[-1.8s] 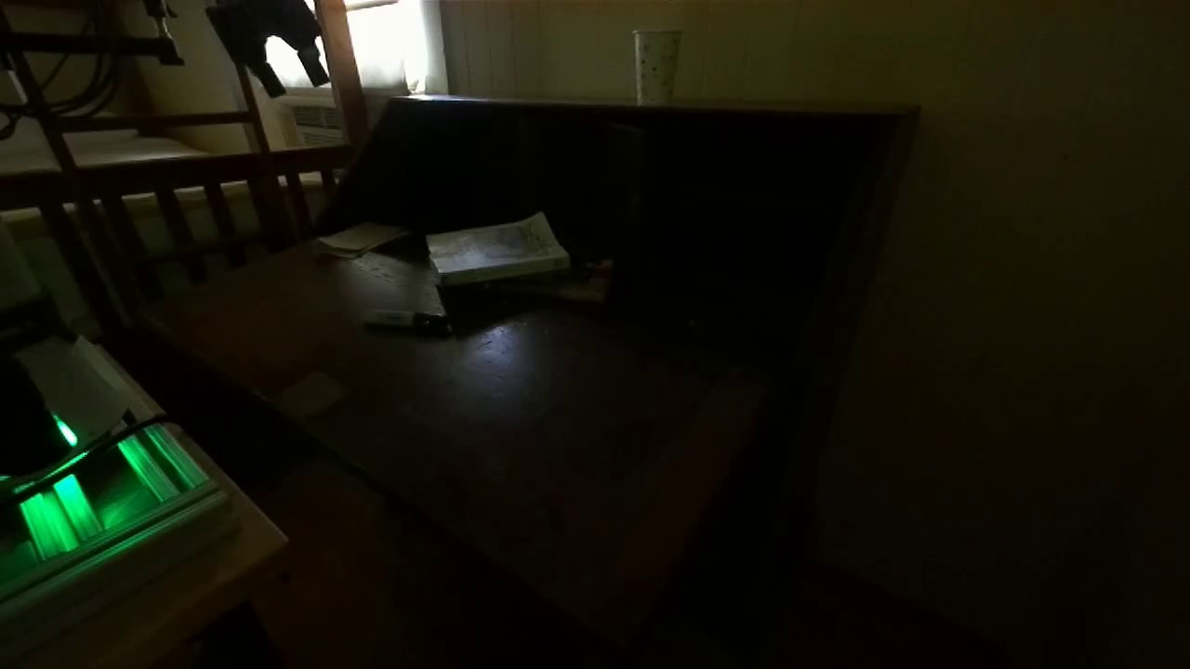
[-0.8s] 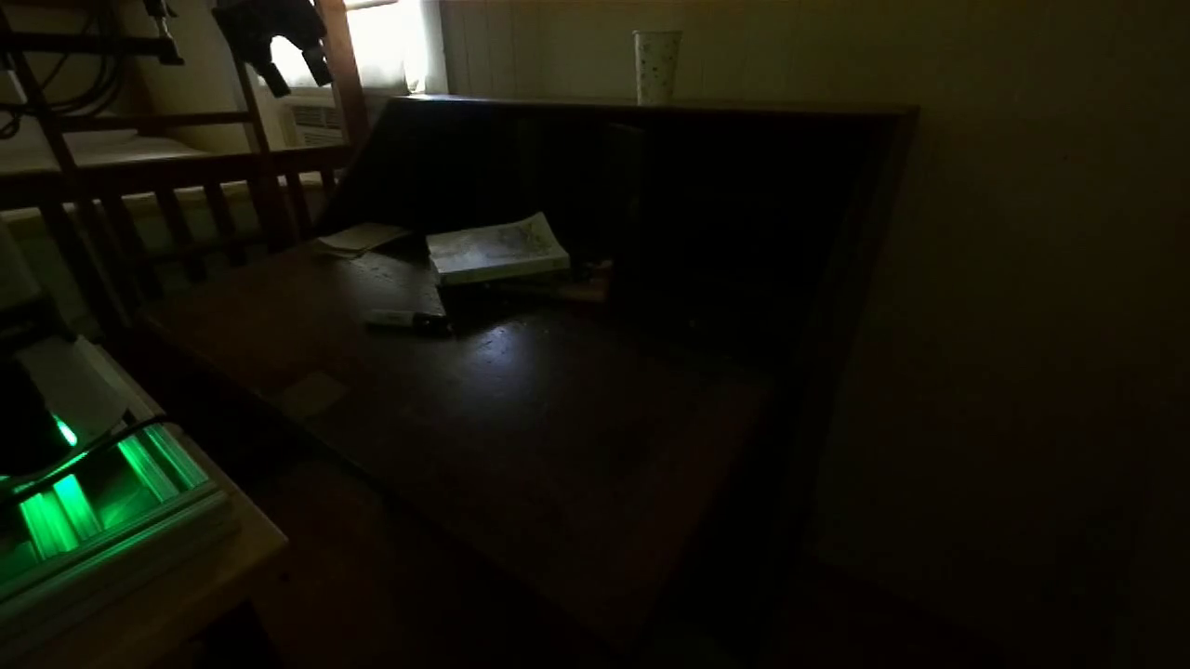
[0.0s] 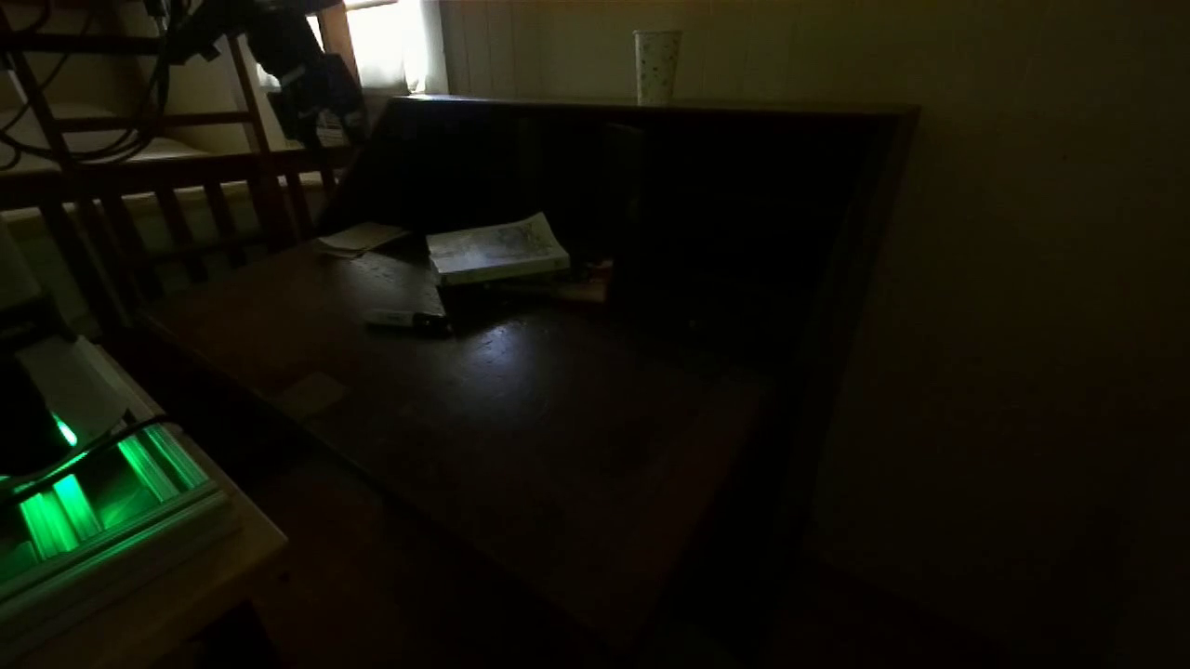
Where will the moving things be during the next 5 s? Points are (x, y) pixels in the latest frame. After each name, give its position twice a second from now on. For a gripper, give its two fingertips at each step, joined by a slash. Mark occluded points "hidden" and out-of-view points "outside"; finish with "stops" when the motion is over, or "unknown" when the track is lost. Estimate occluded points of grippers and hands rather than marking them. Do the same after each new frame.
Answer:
gripper: (363, 146)/(329, 165) (364, 153)/(332, 171) (364, 152)/(332, 171) (364, 152)/(332, 171) (364, 152)/(332, 171) (364, 152)/(332, 171) (364, 152)/(332, 171) (364, 152)/(332, 171) (364, 152)/(332, 171) (368, 155)/(336, 173) (377, 172)/(341, 194)

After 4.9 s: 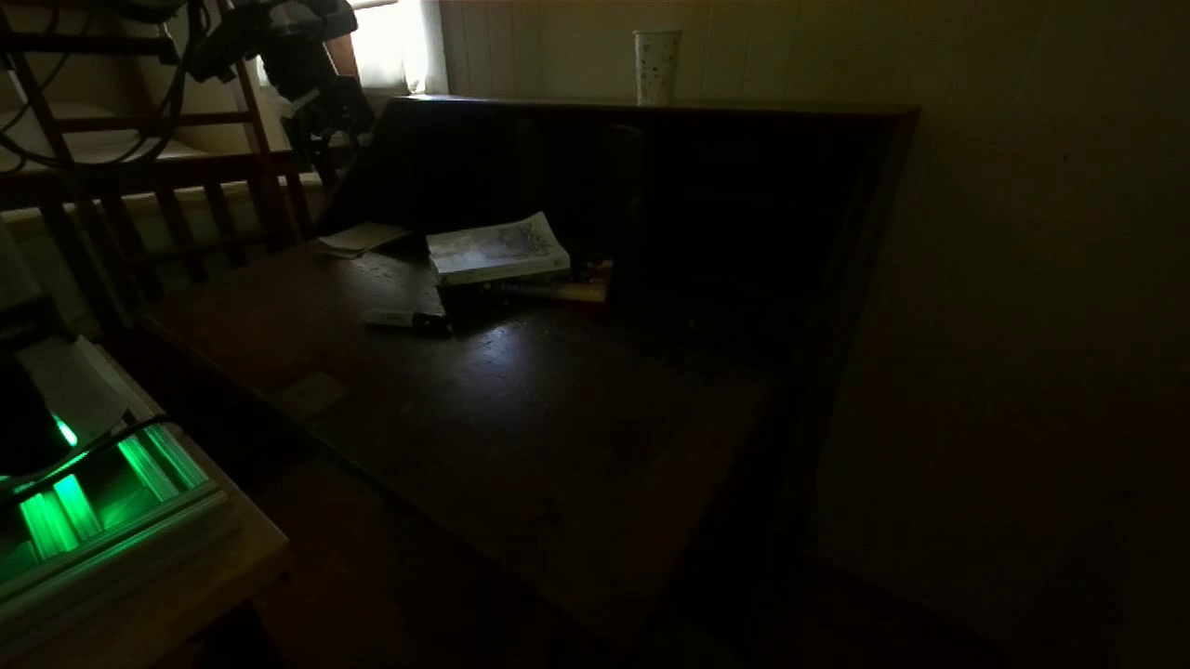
gripper: (374, 166)/(340, 187) (385, 189)/(349, 215) (398, 192)/(366, 219) (406, 203)/(376, 229) (417, 226)/(389, 251) (419, 247)/(390, 273) (435, 243)/(406, 276) (437, 242)/(409, 273) (441, 227)/(416, 265) (445, 230)/(421, 270) (447, 232)/(422, 275)

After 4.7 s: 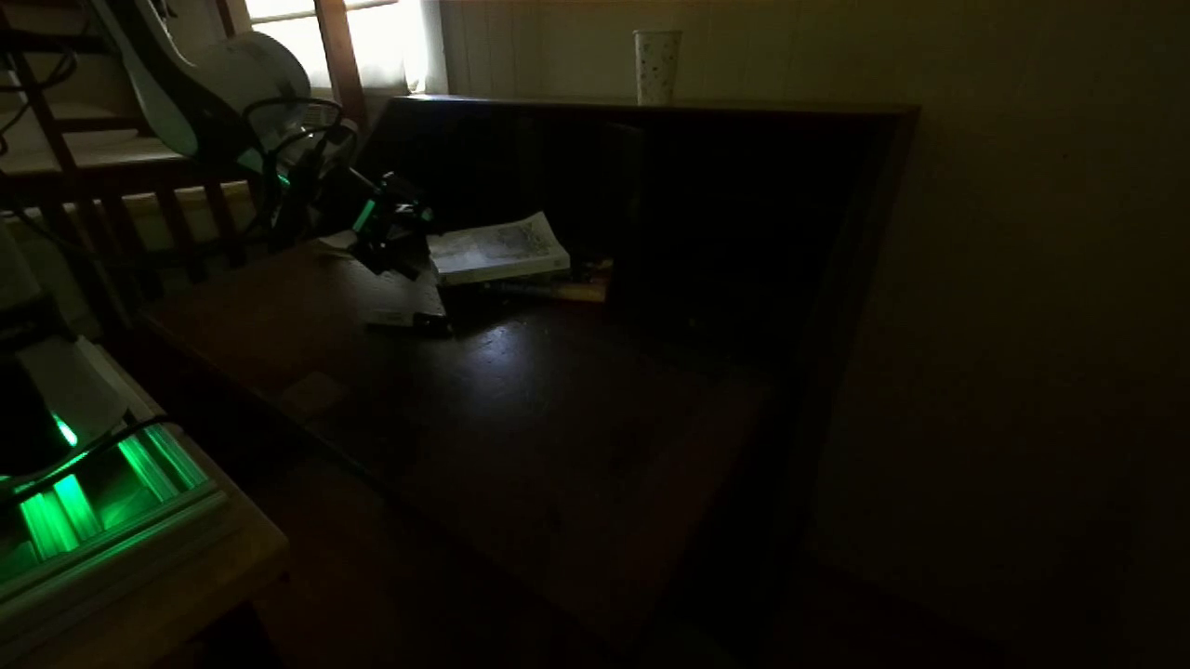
white paperback book: (496, 251) (496, 251) (496, 251) (496, 251) (497, 251) (499, 251) (505, 251) (515, 254) (520, 255) (516, 253) (501, 249)
gripper: (444, 234)/(419, 274) (448, 232)/(423, 275) (452, 237)/(427, 280) (459, 237)/(436, 282) (471, 240)/(449, 285) (482, 238)/(460, 282) (485, 241)/(466, 280) (491, 251)/(483, 268) (499, 250)/(492, 263) (496, 248)/(489, 261) (474, 243)/(467, 255)

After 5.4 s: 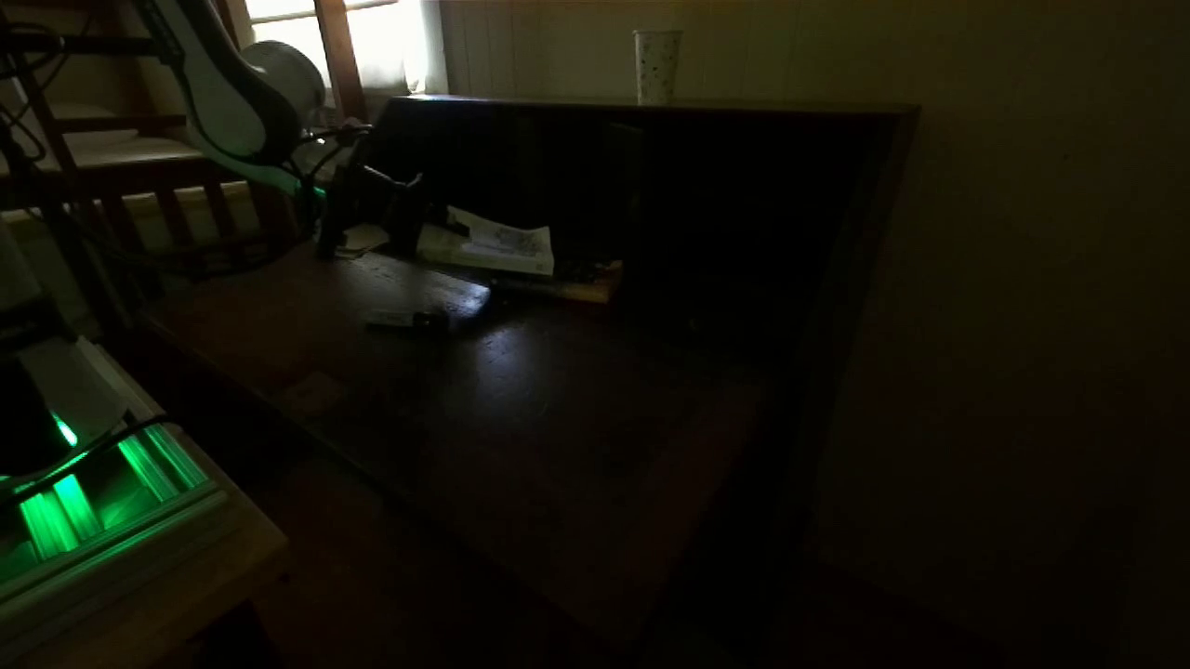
white paperback book: (487, 245) (489, 235) (489, 230) (485, 233) (496, 247) (507, 253) (519, 255) (525, 255) stops
gripper: (466, 233)/(460, 245) (473, 218)/(465, 230) (471, 220)/(464, 231) (464, 216)/(457, 226) (474, 237)/(467, 247) (485, 248)/(477, 258) (500, 248)/(492, 259) (502, 248)/(485, 272) (508, 247)/(496, 263) (511, 248)/(495, 270) (514, 248)/(504, 260)

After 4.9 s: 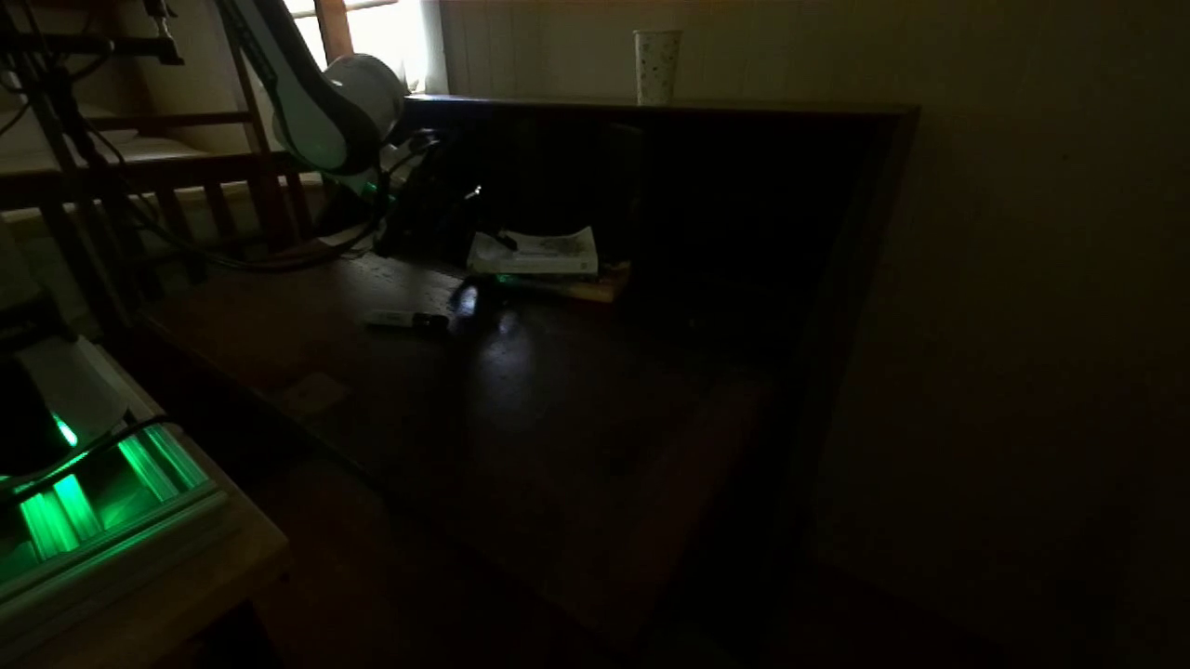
white paperback book: (534, 253) (531, 252) (511, 242) (497, 234) (499, 221) (497, 237) stops
gripper: (514, 248)/(504, 261) (512, 246)/(502, 257) (491, 238)/(482, 249) (467, 227)/(458, 237) (456, 190)/(448, 201) (457, 189)/(448, 199) (460, 199)/(445, 215) (455, 212)/(425, 241) (449, 222)/(418, 255) stops

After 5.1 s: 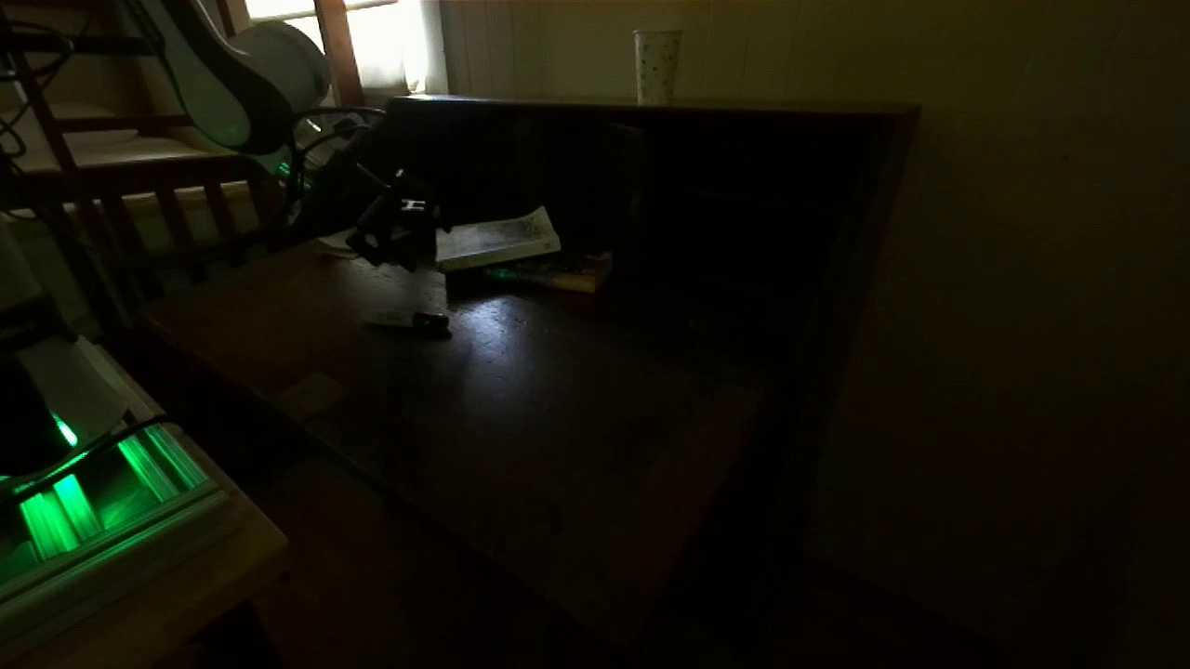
white paperback book: (496, 242) (496, 242) (496, 242) (496, 242) (497, 242) (499, 242) (503, 243) (496, 238) (488, 232) (473, 224) (441, 221)
gripper: (449, 231)/(416, 267) (460, 225)/(431, 265) (466, 236)/(437, 275) (472, 234)/(443, 274) (481, 237)/(453, 278) (486, 239)/(460, 275) (491, 243)/(476, 263) (488, 237)/(476, 250) (478, 232)/(466, 240) (461, 225)/(450, 232) (427, 227)/(416, 235)

